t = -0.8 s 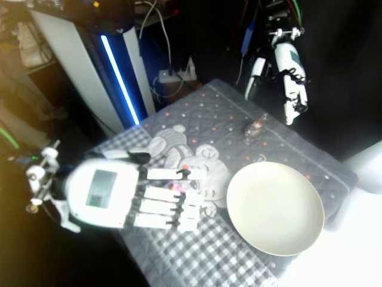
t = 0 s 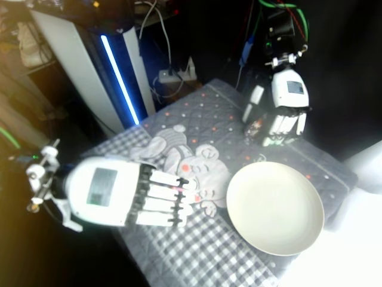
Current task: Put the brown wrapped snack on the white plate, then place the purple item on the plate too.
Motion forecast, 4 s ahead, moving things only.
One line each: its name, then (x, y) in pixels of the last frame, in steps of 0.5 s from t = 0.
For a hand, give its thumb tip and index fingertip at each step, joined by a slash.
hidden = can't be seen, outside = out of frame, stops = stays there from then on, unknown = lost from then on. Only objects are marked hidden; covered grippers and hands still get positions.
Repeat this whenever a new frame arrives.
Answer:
brown wrapped snack: (255, 128) (265, 139) (268, 154) (269, 170) (270, 186) hidden hidden hidden (270, 189)
purple wrapped item: (177, 190) (177, 190) hidden hidden hidden hidden hidden (258, 218) (258, 218)
left robot hand: (164, 175)/(196, 185) (167, 176)/(198, 185) (170, 178)/(196, 186) (173, 180)/(193, 187) (176, 182)/(190, 188) (211, 178)/(229, 184) (254, 173)/(278, 179) (220, 142)/(310, 155) (146, 124)/(173, 109)
right robot hand: (245, 122)/(264, 145) (258, 135)/(271, 153) (251, 126)/(267, 144) (240, 111)/(261, 131) (228, 96)/(255, 119) (225, 94)/(252, 116) (223, 94)/(249, 116) (224, 86)/(251, 105) (234, 53)/(281, 76)

